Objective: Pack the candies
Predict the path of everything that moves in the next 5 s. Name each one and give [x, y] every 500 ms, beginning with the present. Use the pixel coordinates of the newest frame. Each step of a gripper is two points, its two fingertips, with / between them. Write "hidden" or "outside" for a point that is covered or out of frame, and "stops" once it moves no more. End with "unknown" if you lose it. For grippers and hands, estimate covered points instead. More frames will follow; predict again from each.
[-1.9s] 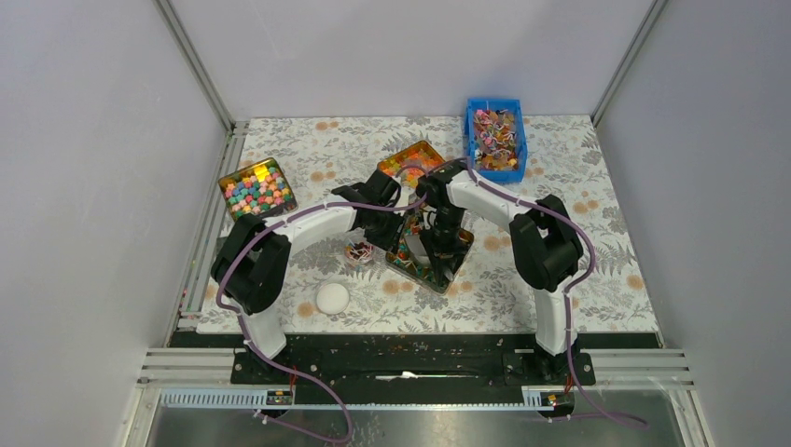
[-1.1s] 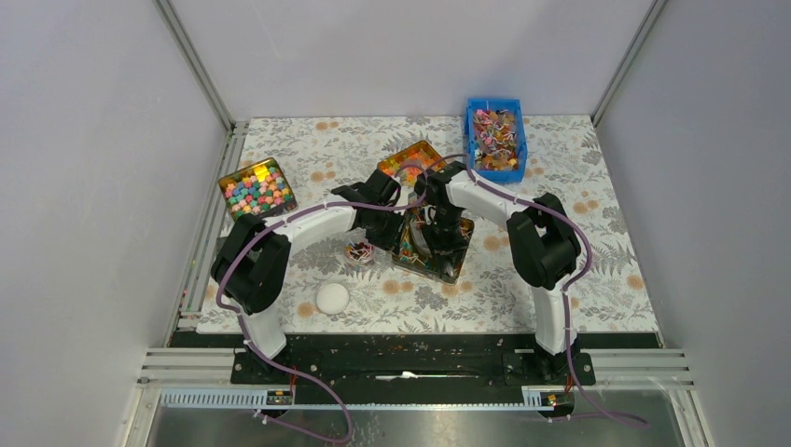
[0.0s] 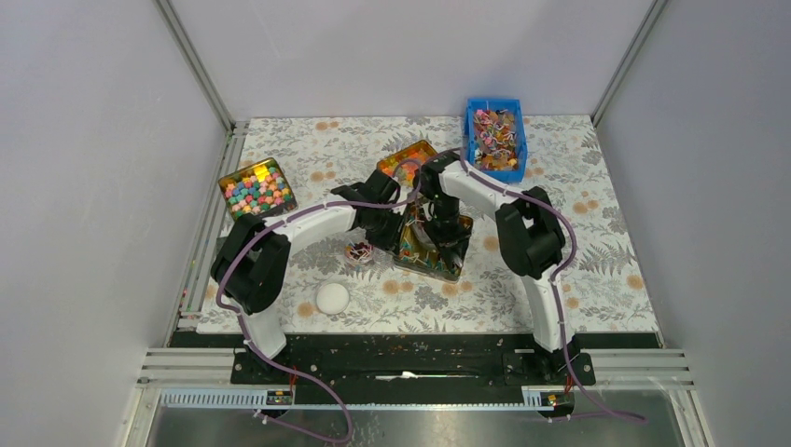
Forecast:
metal scoop: [429, 241] [426, 238] [427, 237] [429, 236] [431, 234] [431, 238] [429, 250] [417, 254] [393, 251] [382, 253] [375, 254]
robot's left gripper: [395, 253]/[399, 254] [395, 253]/[398, 254] [394, 253]/[398, 254] [395, 250]/[400, 252] [395, 237]/[403, 239] [376, 235]/[386, 237] [349, 242]/[360, 244] [332, 249]/[345, 251] stops
robot's right gripper: [451, 270]/[458, 267] [445, 268]/[452, 266] [445, 267]/[451, 265] [446, 268]/[452, 265] [447, 267]/[453, 264] [448, 270]/[455, 267] [454, 286]/[460, 282] [443, 291]/[450, 286] [422, 284]/[428, 279] stops

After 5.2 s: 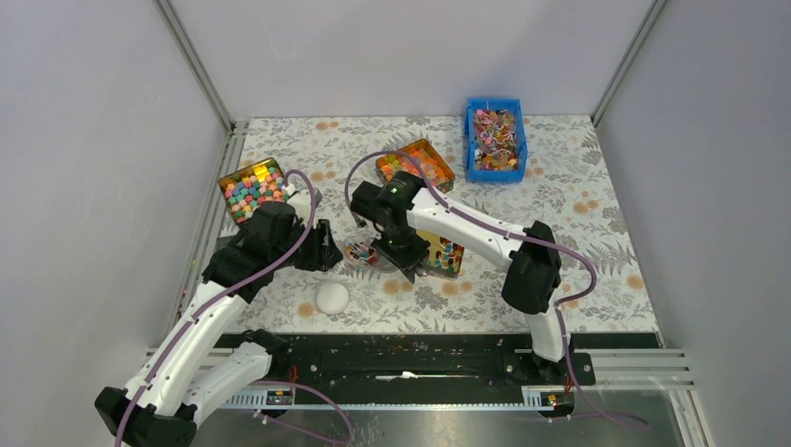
metal scoop: [373, 253] [372, 252] [372, 251] [374, 255] [375, 256] [377, 255] [377, 251] [383, 245] [406, 230] [440, 218] [487, 227]
robot's left gripper: [327, 253]/[341, 255] [327, 256]/[341, 258] [328, 258]/[342, 260] [334, 259]/[347, 259] [348, 263]/[359, 261] [358, 263]/[366, 260] [358, 262]/[366, 260] [353, 248]/[364, 246] [316, 221]/[346, 218] [300, 220]/[335, 215] [319, 251]/[352, 245]
robot's right gripper: [412, 281]/[418, 275] [410, 279]/[416, 274] [399, 274]/[405, 268] [404, 281]/[410, 276] [402, 283]/[408, 278] [401, 279]/[408, 274] [399, 275]/[406, 270] [410, 270]/[417, 264] [431, 264]/[438, 259] [451, 245]/[460, 242] [493, 259]/[501, 259]

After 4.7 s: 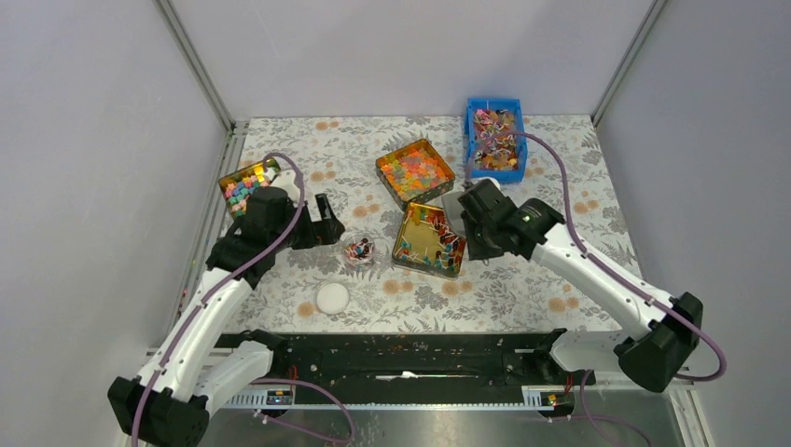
metal scoop: [461, 217] [512, 236] [513, 248] [513, 261] stops
round silver lid: [331, 298] [331, 298] [331, 298] [331, 298] [331, 299] [332, 296] [345, 248] [358, 206] [374, 203] [384, 207] [388, 211]
robot's left gripper: [309, 231]/[343, 227] [324, 275]/[353, 267] [333, 306]/[362, 301] [338, 302]/[363, 302] [341, 304]/[353, 305] [347, 303]/[348, 303] [359, 249]/[360, 249] [369, 219]/[369, 219] [387, 222]/[387, 222] [392, 223]/[392, 223] [397, 227]/[397, 227]
robot's right gripper: [470, 253]/[479, 251] [509, 265]/[517, 267] [510, 283]/[518, 286] [497, 276]/[523, 288] [493, 256]/[526, 271] [491, 243]/[525, 256] [482, 219]/[517, 232] [438, 211]/[467, 222] [403, 191]/[418, 210] [392, 189]/[400, 213] [386, 198]/[395, 222]

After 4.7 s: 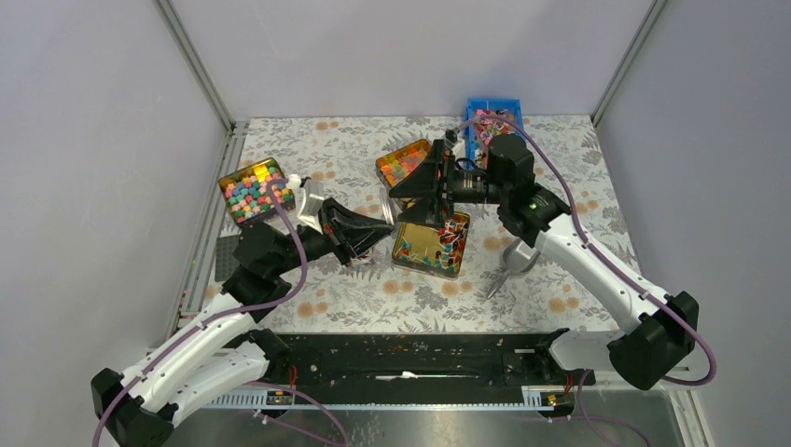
round silver lid: [387, 209] [389, 214] [391, 219] [393, 224] [393, 228] [390, 243] [384, 252] [374, 251] [370, 250] [365, 249] [363, 249]
robot's left gripper: [395, 225]/[395, 226] [397, 229]/[397, 230] [397, 231]/[397, 231] [397, 231]/[397, 231] [385, 215]/[400, 242] [341, 235]/[373, 245] [304, 255]/[338, 249] [280, 253]/[315, 242] [278, 255]/[314, 245] [290, 258]/[323, 245] [302, 259]/[327, 245]
robot's right gripper: [389, 193]/[398, 216] [386, 205]/[397, 230] [386, 207]/[398, 232] [386, 205]/[395, 229] [387, 213]/[399, 236] [383, 236]/[407, 245] [368, 251]/[396, 243] [352, 253]/[381, 239] [355, 256]/[383, 242] [351, 256]/[378, 242] [348, 254]/[376, 241]

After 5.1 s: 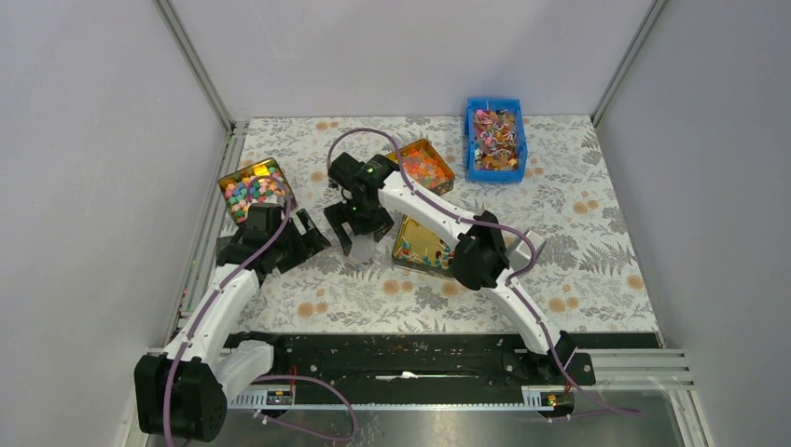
gold tin of lollipops: [430, 240] [430, 240] [430, 240] [430, 240] [432, 240] [434, 241] [449, 239] [465, 235] stops
clear candy jar: [358, 249] [356, 251] [356, 251] [355, 251] [361, 252] [370, 254] [390, 255] [396, 259] stops
round silver lid: [362, 248] [356, 246] [356, 246] [354, 246] [360, 247] [369, 249] [390, 251] [396, 254] stops
robot's left gripper: [304, 258]/[328, 243] [309, 265]/[332, 248] [317, 260]/[337, 244] [330, 260]/[346, 246] [337, 257]/[348, 247] [343, 254]/[350, 248] [375, 253]/[382, 248] [374, 267]/[387, 259] [379, 271]/[390, 264] [388, 267]/[391, 265] [381, 267]/[395, 264]
robot's right gripper: [347, 254]/[376, 241] [339, 250]/[369, 238] [343, 249]/[374, 237] [357, 233]/[387, 236] [360, 243]/[380, 247] [364, 246]/[375, 249] [398, 251]/[409, 255] [402, 255]/[418, 261] [402, 256]/[416, 262] stops

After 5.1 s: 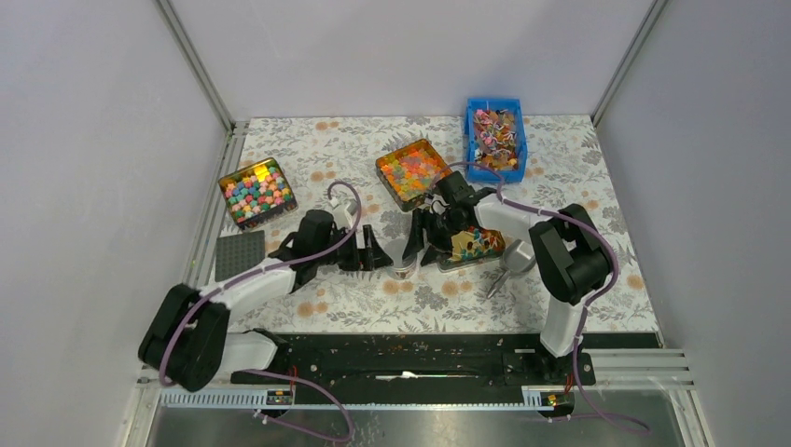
clear candy jar: [400, 261] [399, 261] [399, 261] [401, 260] [405, 260] [406, 261] [403, 263] [396, 253] [385, 251] [385, 258] [385, 266]
round silver lid: [400, 256] [399, 256] [399, 255] [402, 254] [406, 254] [407, 255] [404, 257] [397, 244] [386, 241] [386, 248] [386, 257]
robot's left gripper: [371, 261]/[392, 261] [356, 236]/[379, 258] [375, 267]/[392, 288] [383, 269]/[403, 289] [395, 254]/[416, 275] [402, 249]/[421, 272] [402, 253]/[417, 274] [396, 240]/[411, 265] [382, 235]/[396, 265] [385, 254]/[392, 287] [389, 261]/[393, 295]
robot's right gripper: [404, 258]/[422, 264] [405, 248]/[431, 254] [417, 242]/[445, 246] [427, 241]/[455, 245] [441, 240]/[472, 244] [452, 235]/[484, 239] [455, 234]/[487, 238] [450, 234]/[481, 231] [425, 210]/[449, 200] [425, 243]/[429, 204] [394, 277]/[385, 234]

